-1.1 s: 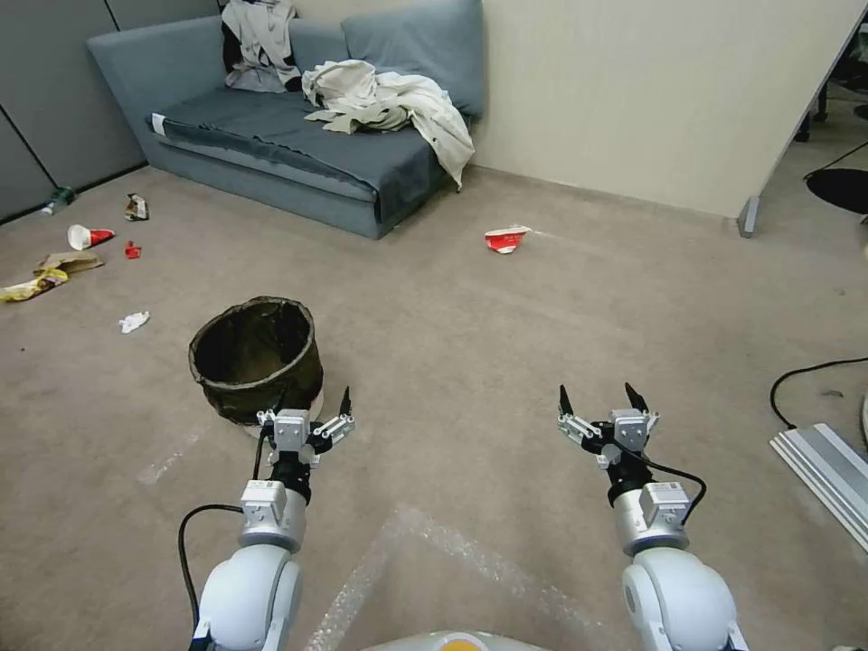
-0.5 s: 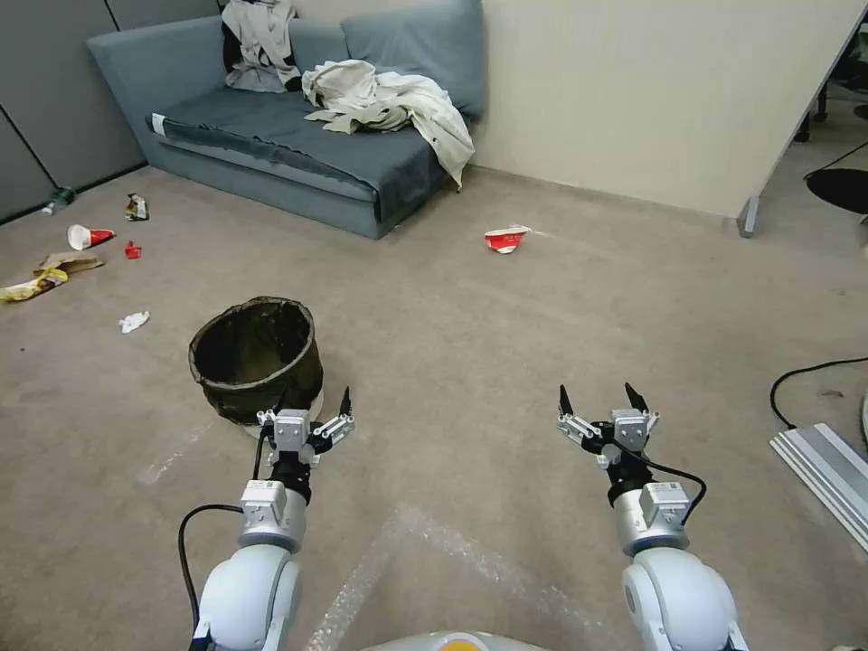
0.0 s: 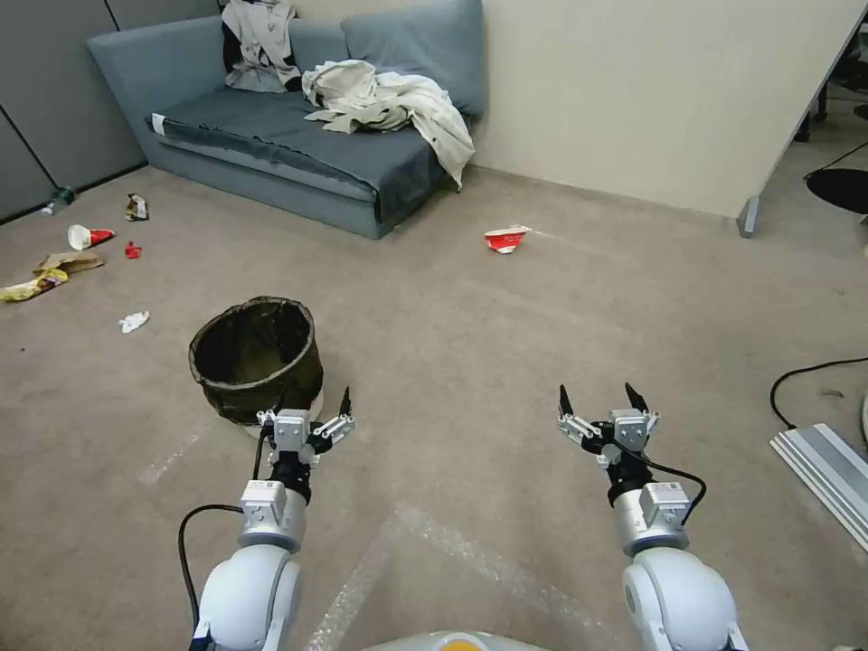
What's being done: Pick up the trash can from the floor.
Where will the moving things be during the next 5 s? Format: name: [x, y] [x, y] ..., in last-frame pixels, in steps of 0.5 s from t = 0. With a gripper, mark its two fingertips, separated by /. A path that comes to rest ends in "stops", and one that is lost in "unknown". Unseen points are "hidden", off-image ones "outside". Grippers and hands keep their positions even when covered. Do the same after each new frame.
trash can with black liner: [258, 363] [258, 363] [258, 363] [258, 363] [295, 355] [332, 347] [352, 351] [347, 381] [340, 411] [336, 422] [336, 422]
robot's left gripper: [288, 384]/[349, 387] [267, 381]/[335, 381] [233, 393]/[308, 391] [225, 388]/[301, 386] [225, 390]/[301, 388] [224, 391]/[300, 389] [214, 393]/[291, 388] [214, 395]/[290, 389] [212, 405]/[285, 395] [212, 399]/[276, 384] [240, 398]/[296, 382]
robot's right gripper: [627, 380]/[562, 382] [647, 378]/[573, 377] [654, 387]/[579, 386] [655, 384]/[580, 383] [654, 384]/[580, 382] [653, 385]/[579, 383] [650, 387]/[577, 386] [648, 386]/[575, 386] [644, 388]/[572, 388] [639, 396]/[568, 398] [639, 404]/[569, 405]

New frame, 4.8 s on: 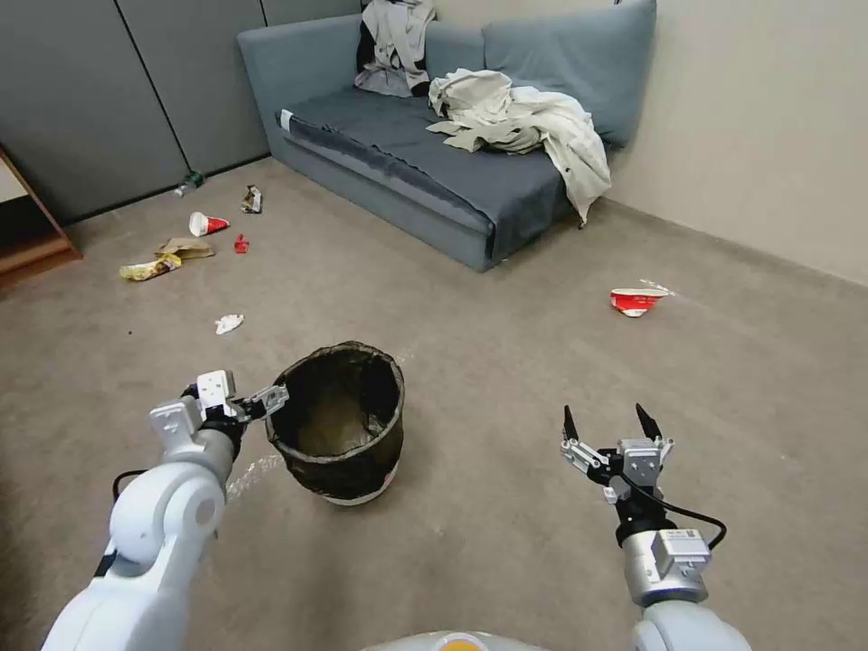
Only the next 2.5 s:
trash can with black liner: [336, 422] [336, 422] [336, 422] [336, 422] [334, 424] [344, 395]
robot's left gripper: [227, 390]/[286, 375] [240, 412]/[295, 394] [246, 419]/[292, 403] [264, 416]/[282, 409] [270, 415]/[273, 414] [271, 370]/[274, 369]

